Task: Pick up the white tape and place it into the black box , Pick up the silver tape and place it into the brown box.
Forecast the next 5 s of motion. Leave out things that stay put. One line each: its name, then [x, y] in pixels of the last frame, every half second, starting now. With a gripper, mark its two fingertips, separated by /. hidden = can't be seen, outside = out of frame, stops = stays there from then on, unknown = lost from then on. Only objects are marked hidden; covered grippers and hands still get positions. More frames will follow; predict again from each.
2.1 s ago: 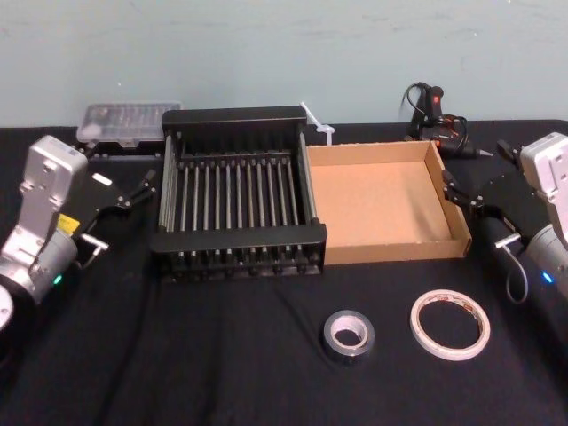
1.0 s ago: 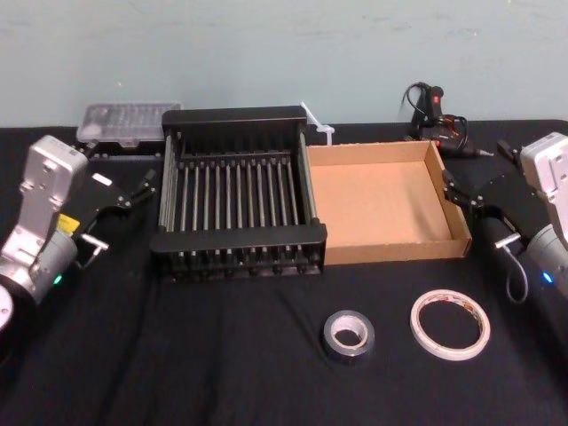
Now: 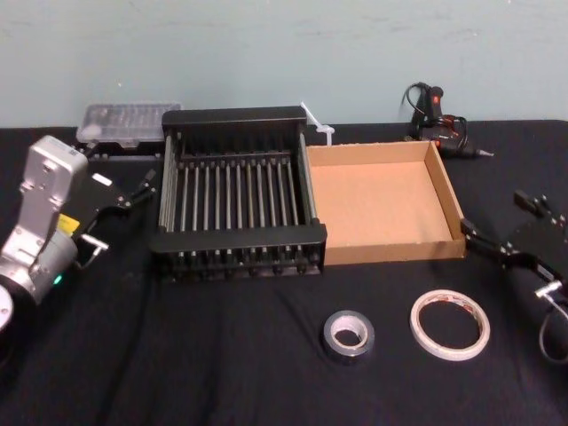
robot's right gripper: [468, 221]/[518, 197] [474, 257]/[523, 233] [465, 284]/[512, 260] [455, 300]/[500, 277] [453, 307]/[498, 284] [453, 311]/[497, 288] [453, 311]/[497, 288] [453, 311]/[497, 288] [453, 311]/[497, 287] [456, 308]/[493, 289] [467, 303]/[483, 295]

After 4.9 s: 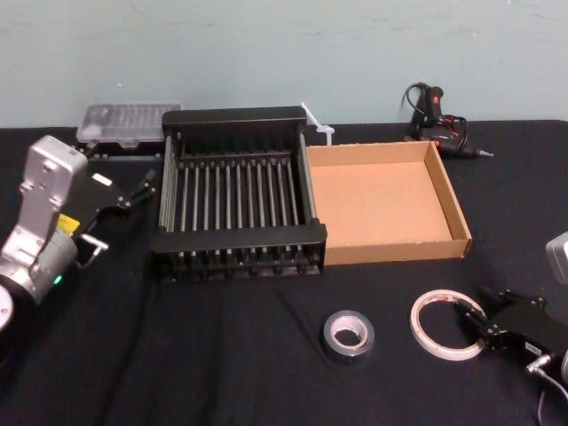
white tape roll: [451, 325] [453, 323] [452, 322] [453, 307] [449, 273] [428, 239] [407, 213] [400, 202] [381, 190] [344, 173] [305, 163]
robot's right gripper: [465, 304]/[485, 293] [475, 301]/[480, 299] [475, 301]/[480, 298] [473, 290]/[478, 287] [480, 252]/[485, 249] [452, 215]/[457, 213] [428, 193]/[433, 191] [424, 184]/[429, 183] [406, 172]/[411, 170] [367, 151]/[372, 149] [327, 141]/[332, 138]

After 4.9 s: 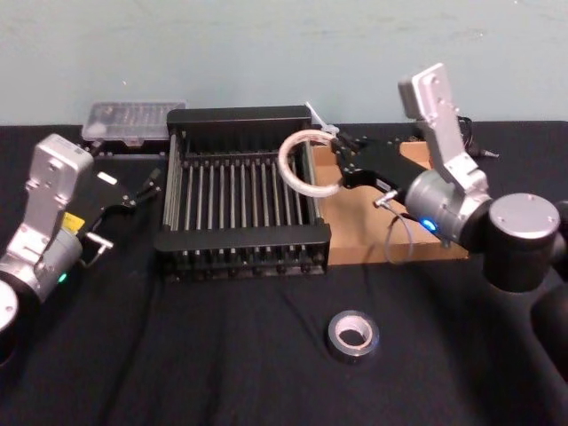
white tape roll: [312, 163] [277, 162] [251, 162] [247, 162] [258, 193] [262, 203] stops
robot's right gripper: [335, 142]/[340, 139] [297, 137]/[302, 134] [270, 138]/[274, 135] [271, 138]/[276, 134] [268, 139]/[278, 132] [257, 145]/[286, 125] [254, 151]/[295, 122] [263, 157]/[305, 128] [280, 170]/[323, 139] [299, 191]/[344, 159] [323, 216]/[371, 181]

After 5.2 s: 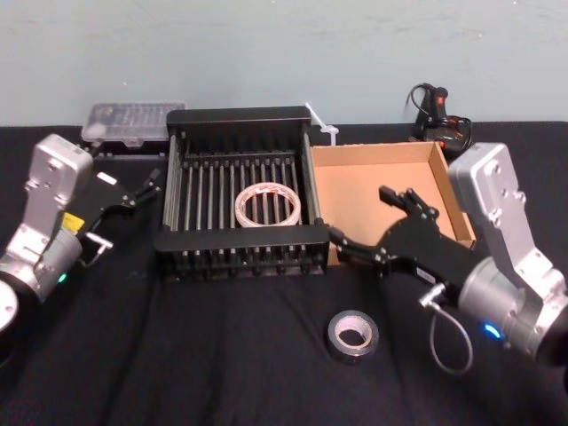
silver tape roll: [350, 336] [350, 336] [350, 336] [350, 336] [350, 336] [350, 336] [351, 335] [358, 328] [353, 325] [349, 314] [359, 289]
robot's right gripper: [331, 227]/[379, 192] [339, 273]/[384, 238] [341, 307]/[384, 273] [348, 317]/[390, 285] [350, 319]/[392, 288] [348, 325]/[389, 294] [352, 322]/[385, 297] [362, 315]/[376, 304] [362, 310]/[370, 304] [358, 299]/[366, 293] [363, 279]/[371, 273]

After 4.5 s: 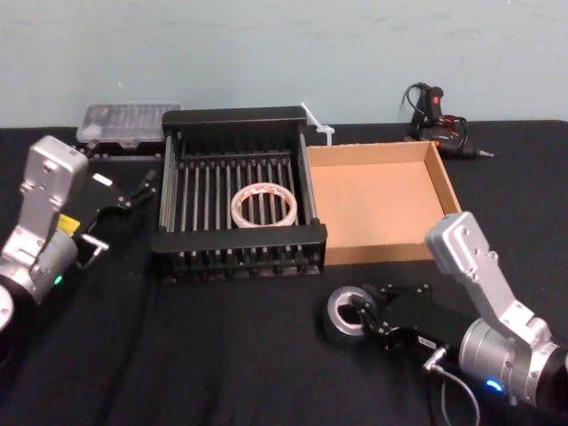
silver tape roll: [349, 314] [359, 289] [370, 264] [380, 230] [392, 203] [393, 184] [387, 178] [381, 177] [382, 193] stops
robot's right gripper: [358, 299]/[366, 293] [363, 279]/[371, 273] [382, 252]/[391, 247] [392, 219]/[401, 215] [409, 192]/[419, 190] [407, 172]/[416, 170] [394, 167]/[403, 164] [390, 166]/[399, 164] [380, 167]/[407, 160] [372, 172]/[418, 161] [378, 175]/[428, 159]

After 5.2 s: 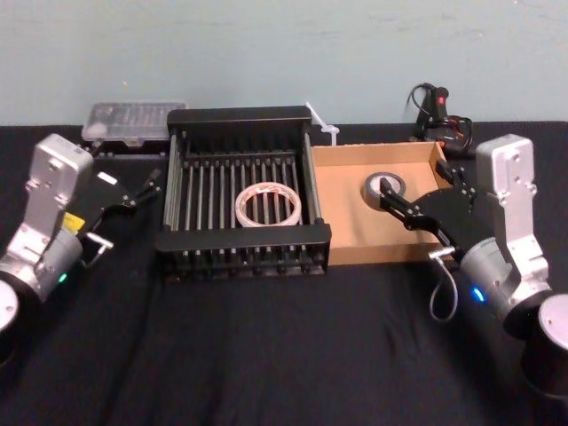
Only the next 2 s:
robot's right gripper: [384, 180]/[436, 164] [395, 196]/[450, 182] [387, 211]/[440, 196] stops

